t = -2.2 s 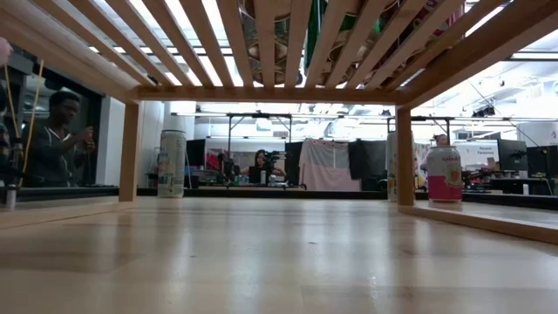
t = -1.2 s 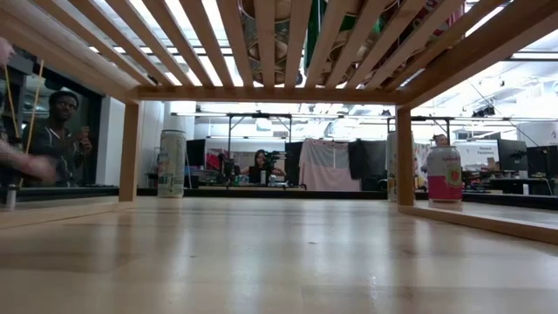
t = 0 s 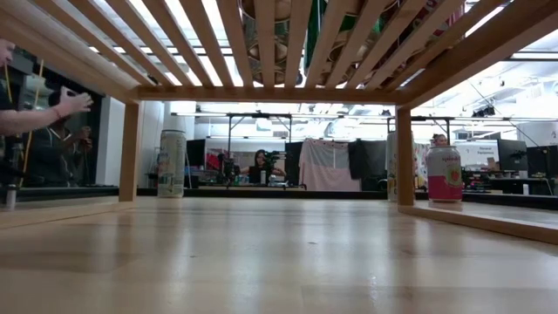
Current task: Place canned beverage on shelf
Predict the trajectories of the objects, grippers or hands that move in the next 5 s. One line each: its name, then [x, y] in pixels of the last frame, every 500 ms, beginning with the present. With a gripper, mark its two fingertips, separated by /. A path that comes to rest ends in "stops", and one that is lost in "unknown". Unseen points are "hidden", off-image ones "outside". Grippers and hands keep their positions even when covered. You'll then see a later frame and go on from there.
tall pale green can: [172, 163] [172, 163] [172, 163] [172, 163] [172, 163] [172, 163] [172, 163] [172, 163] [180, 147] [223, 7] hidden
left gripper: outside outside outside [166, 45]/[197, 44] [164, 74]/[195, 71] [161, 109]/[191, 105] [159, 145]/[188, 140] [160, 146]/[188, 140] [169, 124]/[191, 119] [203, 5]/[232, 2] [214, 12]/[237, 5]

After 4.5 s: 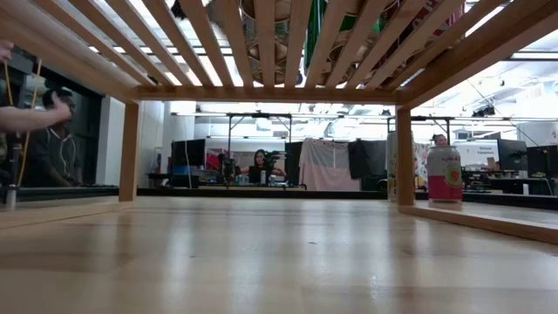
left gripper: [203, 5]/[232, 2] [214, 12]/[237, 5] outside outside outside [214, 21]/[235, 12] outside outside outside outside outside

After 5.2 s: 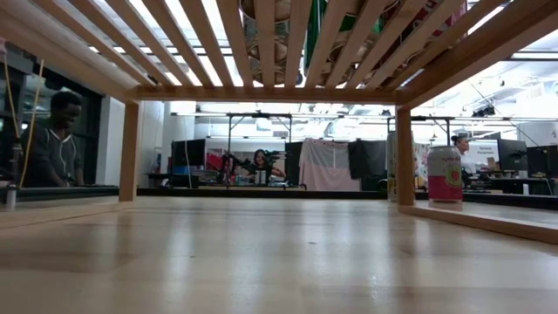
tall pale green can: hidden hidden hidden hidden hidden [194, 8] [210, 26] [221, 40] stops
left gripper: outside outside outside outside outside outside [186, 19]/[224, 12] [195, 38]/[235, 30] [195, 41]/[236, 32] [195, 42]/[238, 33] [191, 38]/[238, 32]

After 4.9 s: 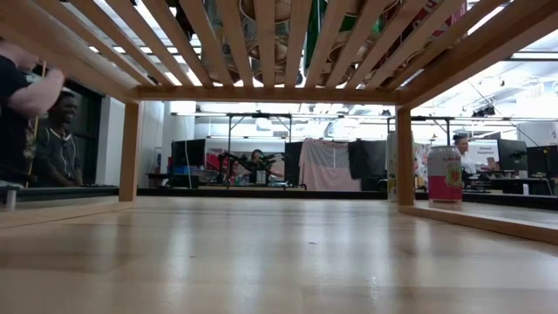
left gripper: [192, 40]/[241, 33] [186, 31]/[228, 26] outside outside outside outside outside outside outside outside outside
right gripper: outside outside outside outside [397, 94]/[427, 108] [387, 124]/[420, 132] [377, 133]/[410, 136] [369, 102]/[401, 105] [361, 71]/[392, 73] [356, 52]/[386, 54] outside

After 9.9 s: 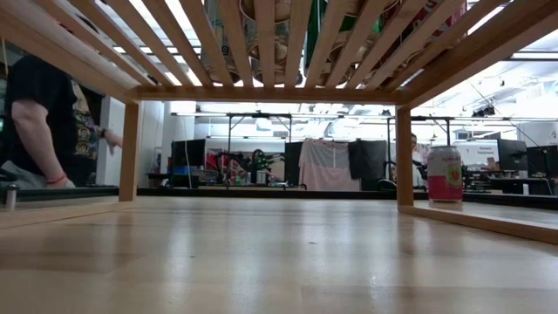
tall white and yellow can: hidden hidden [232, 26] [236, 44] [237, 52] stops
left gripper: outside outside [214, 19]/[249, 16] [218, 38]/[253, 34] [219, 47]/[255, 43] [219, 48]/[255, 45] [219, 49]/[255, 45] [215, 49]/[257, 45] [208, 50]/[256, 45] [186, 44]/[234, 36] [142, 12]/[188, 5]

